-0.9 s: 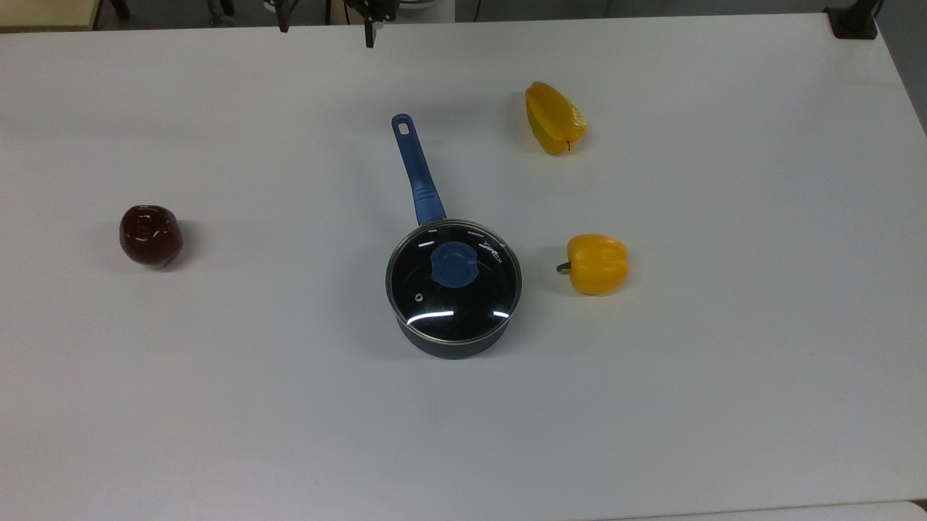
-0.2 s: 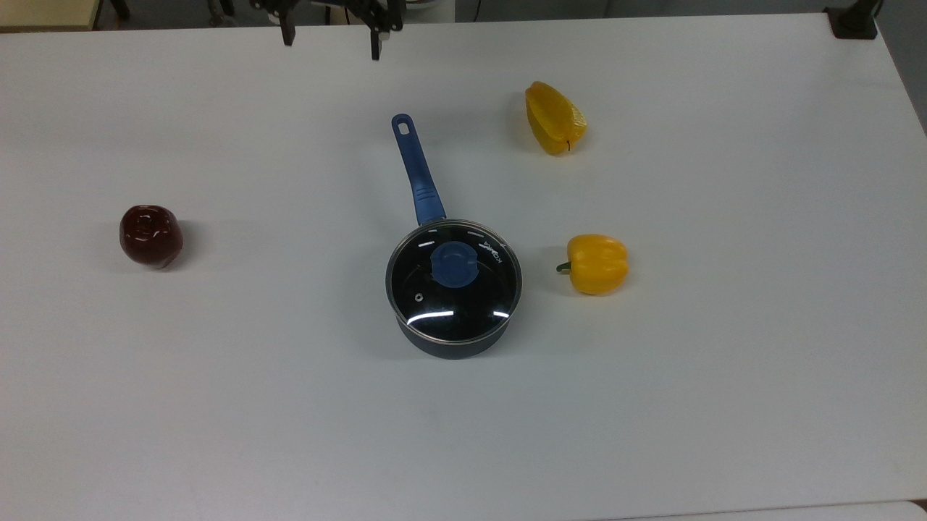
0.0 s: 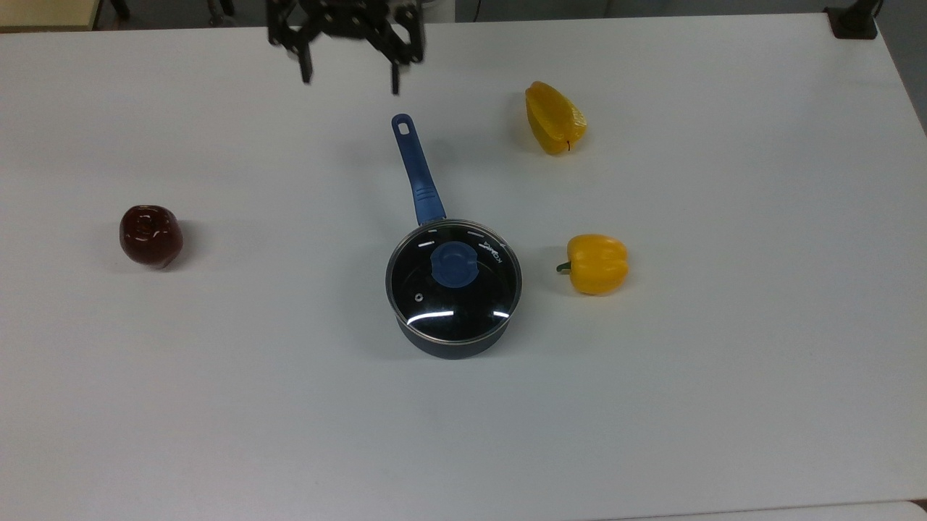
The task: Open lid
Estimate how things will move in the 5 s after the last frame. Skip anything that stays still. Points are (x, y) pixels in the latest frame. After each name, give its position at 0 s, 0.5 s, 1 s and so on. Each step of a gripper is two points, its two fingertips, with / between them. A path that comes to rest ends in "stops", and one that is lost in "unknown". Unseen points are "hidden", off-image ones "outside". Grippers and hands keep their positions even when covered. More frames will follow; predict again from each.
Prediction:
glass pot lid with blue knob: (453, 281) (453, 281) (453, 281) (453, 281) (453, 281) (454, 281) (455, 281) (455, 281) (454, 281) (449, 270) (357, 215)
gripper: (314, 82)/(394, 91) (376, 186)/(454, 187) (405, 248)/(479, 245) (418, 263)/(490, 258) (425, 266)/(484, 262) (431, 266)/(488, 262) (428, 266)/(487, 262) (423, 267)/(484, 264) (431, 271)/(477, 269) (429, 260)/(476, 258) (329, 200)/(377, 205)

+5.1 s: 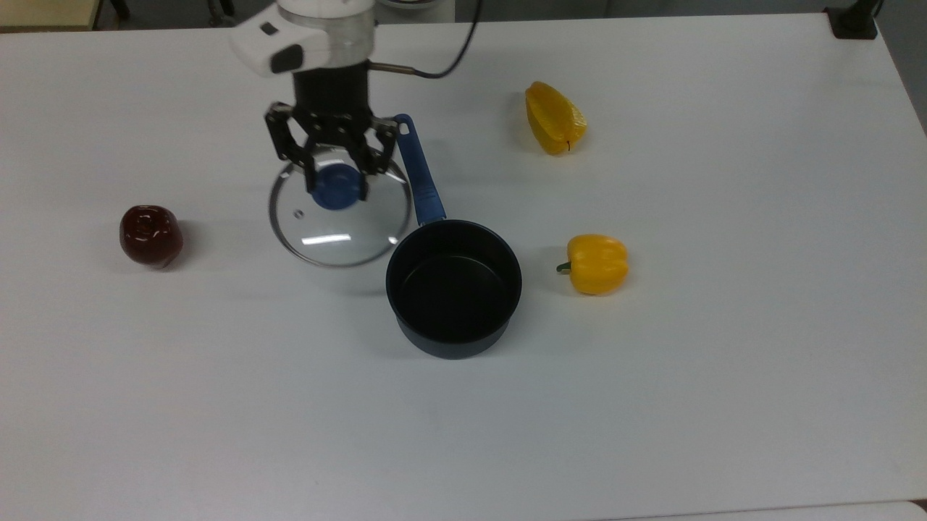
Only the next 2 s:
glass pot lid with blue knob: (340, 205) (320, 195) (335, 226) stops
gripper: (314, 188)/(360, 195) (298, 181)/(337, 189) (313, 213)/(351, 220) (295, 208)/(357, 218) (279, 112)/(351, 127)

